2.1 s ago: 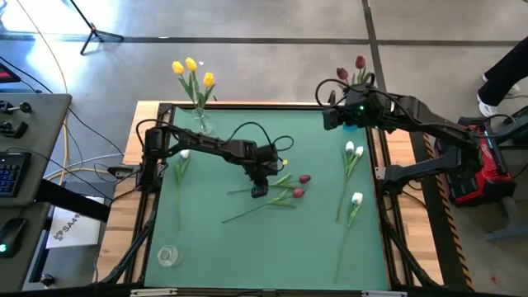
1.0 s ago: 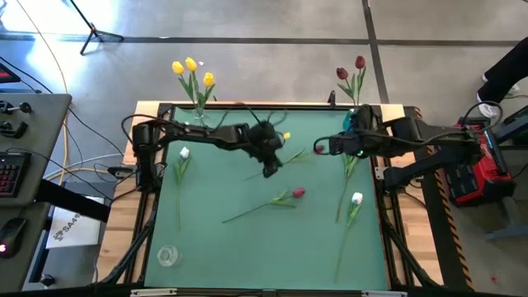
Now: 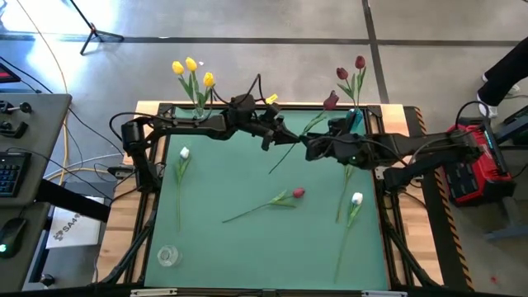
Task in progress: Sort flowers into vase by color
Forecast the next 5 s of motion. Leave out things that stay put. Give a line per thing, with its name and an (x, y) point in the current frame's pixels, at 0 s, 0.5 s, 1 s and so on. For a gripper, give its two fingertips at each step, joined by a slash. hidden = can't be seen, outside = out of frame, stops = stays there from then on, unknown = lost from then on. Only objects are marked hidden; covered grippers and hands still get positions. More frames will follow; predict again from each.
red tulip: (306, 131) (310, 128) (335, 117) (363, 101) (372, 90) (372, 87) (370, 88) (368, 92) (361, 96) (355, 94) (356, 94)
robot's left gripper: (300, 141)/(300, 141) (300, 140)/(300, 140) (294, 150)/(294, 152) (294, 151)/(294, 153) (294, 148)/(294, 150) (293, 149)/(294, 150) (293, 149)/(293, 151) (293, 147)/(294, 149) (293, 147)/(294, 149) (288, 153)/(289, 155) (277, 161)/(278, 162)
robot's right gripper: (301, 136)/(307, 134) (299, 132)/(301, 131) (330, 118)/(330, 118) (363, 102)/(364, 102) (379, 86)/(379, 86) (370, 85)/(370, 85) (368, 92)/(368, 92) (368, 95)/(368, 95) (360, 98)/(367, 98) (360, 99)/(368, 100) (344, 116)/(349, 115)

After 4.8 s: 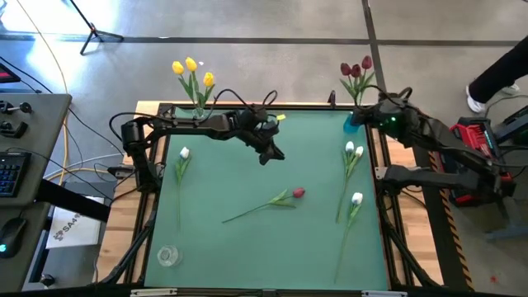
red tulip: (270, 204) (270, 204) (270, 204) (270, 203) (270, 200) (276, 191) (293, 163) (307, 140) (311, 131) stops
robot's left gripper: (283, 157)/(284, 158) (270, 170)/(271, 172) (265, 191)/(267, 197) (263, 201)/(265, 209) (264, 203)/(264, 203) (272, 192)/(272, 192) (289, 165)/(289, 165) (306, 142)/(306, 142) stops
robot's right gripper: (354, 106)/(360, 107) (337, 134)/(341, 131) (341, 144)/(345, 140) (340, 155)/(344, 151) (340, 162)/(344, 158) (334, 169)/(339, 165) (330, 162)/(333, 158) (327, 145)/(330, 142) (312, 142)/(315, 138) (301, 136)/(306, 132) (304, 129)/(304, 129)

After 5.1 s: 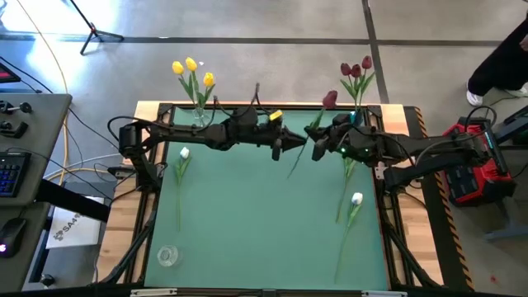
red tulip: (314, 128) (361, 115) (378, 98) (374, 88) (370, 88) (365, 89) (361, 95) (358, 98) stops
robot's left gripper: (306, 141)/(306, 143) (299, 152)/(300, 156) (298, 145)/(300, 149) (297, 140)/(300, 145) (297, 139)/(299, 143) (297, 139)/(299, 143) (297, 140)/(299, 145) (297, 141)/(299, 145) (288, 153)/(291, 157) (257, 168)/(261, 172) (227, 183)/(229, 186)
robot's right gripper: (306, 127)/(306, 127) (357, 109)/(357, 109) (383, 92)/(383, 92) (377, 82)/(377, 82) (374, 81)/(374, 81) (364, 85)/(367, 85) (361, 89)/(368, 89) (363, 89)/(370, 90) (353, 93)/(361, 93) (333, 124)/(338, 121) (315, 149)/(320, 145)

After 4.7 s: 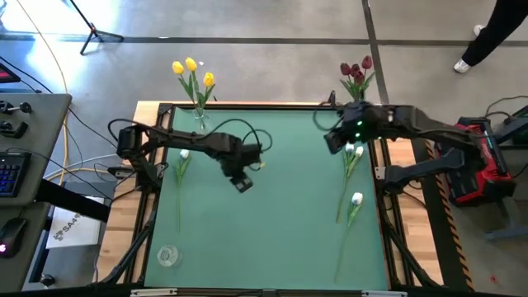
white tulip: (348, 230) (348, 230) (348, 230) (348, 230) (348, 230) (348, 230) (347, 232) (341, 228) (328, 218) (315, 207) (291, 173)
robot's left gripper: (235, 177)/(238, 181) (220, 181)/(222, 184) (223, 175)/(226, 176) (225, 176)/(228, 178) (226, 172)/(228, 174) (227, 171)/(229, 173) (227, 172)/(229, 174) (227, 169)/(229, 171) (227, 173)/(229, 176) (232, 175)/(234, 177) (253, 164)/(254, 166)
robot's right gripper: (325, 136)/(330, 133) (314, 154)/(318, 149) (331, 163)/(337, 159) (345, 204)/(349, 202) (344, 225)/(348, 224) (344, 228)/(347, 228) (341, 232)/(345, 232) (340, 232)/(352, 232) (337, 231)/(347, 230) (324, 223)/(325, 223) (290, 176)/(290, 176)

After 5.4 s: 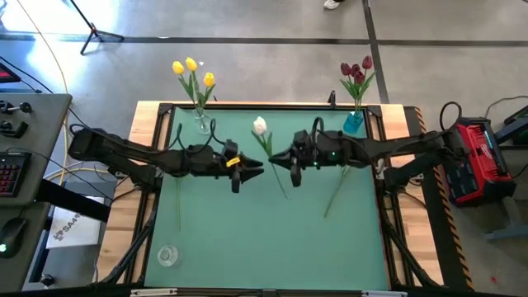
white tulip: (269, 153) (267, 148) (267, 150) (267, 153) (234, 162) (204, 195) (181, 215) (167, 230) (163, 238) stops
robot's left gripper: (263, 165)/(264, 170) (273, 158)/(274, 166) (275, 156)/(275, 158) (274, 161)/(274, 161) (238, 164)/(238, 164) (205, 208)/(205, 208) (180, 232)/(180, 232) (168, 238)/(168, 238) (160, 240)/(160, 240) (166, 240)/(166, 241) (164, 242)/(162, 246)
robot's right gripper: (270, 160)/(270, 160) (268, 152)/(268, 152) (269, 154)/(269, 154) (268, 149)/(268, 145) (284, 121)/(286, 114) (284, 123)/(287, 116) (284, 127)/(287, 121) (274, 134)/(279, 130) (271, 141)/(277, 138) stops

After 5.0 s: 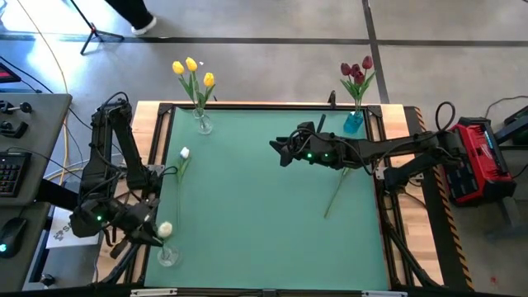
white tulip: (181, 183) (181, 183) (181, 183) (181, 183) (181, 183) (181, 183) (181, 183) (181, 183) (181, 183) (190, 182) (199, 181)
robot's left gripper: (164, 242)/(162, 246) (167, 233)/(165, 236) (173, 202)/(173, 203) (174, 184)/(176, 186) (177, 187)/(182, 189) (180, 183)/(186, 185) (181, 182)/(185, 185) (174, 184)/(179, 187) (179, 186)/(183, 189) (168, 181)/(171, 184) (191, 182)/(194, 185)
robot's right gripper: (271, 142)/(276, 139) (271, 143)/(276, 140) (285, 161)/(293, 160) (291, 162)/(299, 160) (289, 153)/(296, 150) (288, 150)/(294, 145) (288, 152)/(294, 147) (289, 150)/(295, 145) (293, 151)/(299, 145) stops

